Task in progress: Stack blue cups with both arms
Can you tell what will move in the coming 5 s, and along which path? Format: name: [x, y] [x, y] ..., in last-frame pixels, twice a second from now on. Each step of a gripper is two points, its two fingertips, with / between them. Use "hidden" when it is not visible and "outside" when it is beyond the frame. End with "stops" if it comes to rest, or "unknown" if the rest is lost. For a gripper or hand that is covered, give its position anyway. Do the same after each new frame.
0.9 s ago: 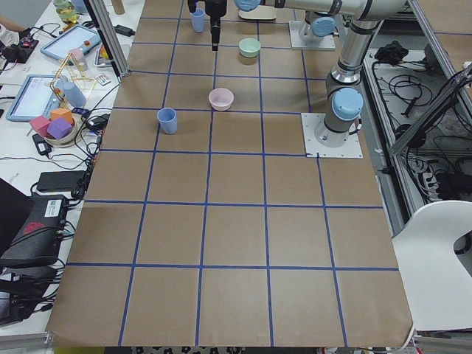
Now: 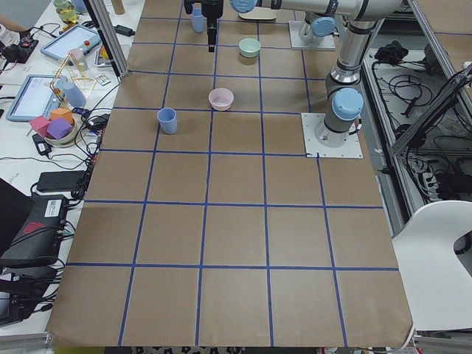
blue cup: [167, 121] [167, 121] [167, 121] [167, 121] [170, 114] [179, 91] [187, 67] [190, 66] stops
right gripper: [212, 52]/[212, 46] [180, 85]/[181, 78] [173, 98]/[174, 92] [170, 106]/[171, 102] [170, 106]/[170, 103] [178, 83]/[179, 80] [187, 59]/[187, 57] [191, 55]/[191, 52] [201, 51]/[201, 48] [224, 48]/[225, 43] [239, 46]/[241, 41]

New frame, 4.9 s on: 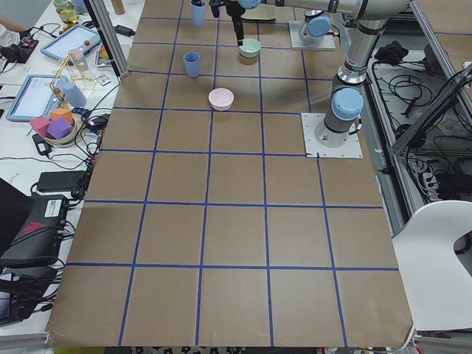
blue cup: [198, 13] [197, 24] [196, 35] [194, 45] [192, 50] [191, 55] stops
right gripper: [240, 46]/[242, 41] [237, 48]/[238, 42] [234, 50]/[234, 44] [231, 52]/[231, 46] stops
left gripper: [196, 4]/[200, 3] [195, 15]/[199, 14] [195, 26]/[198, 24] [194, 36]/[198, 33] [192, 38]/[199, 34] [191, 41]/[200, 34] [192, 21]/[202, 15] [193, 7]/[204, 2] outside outside outside

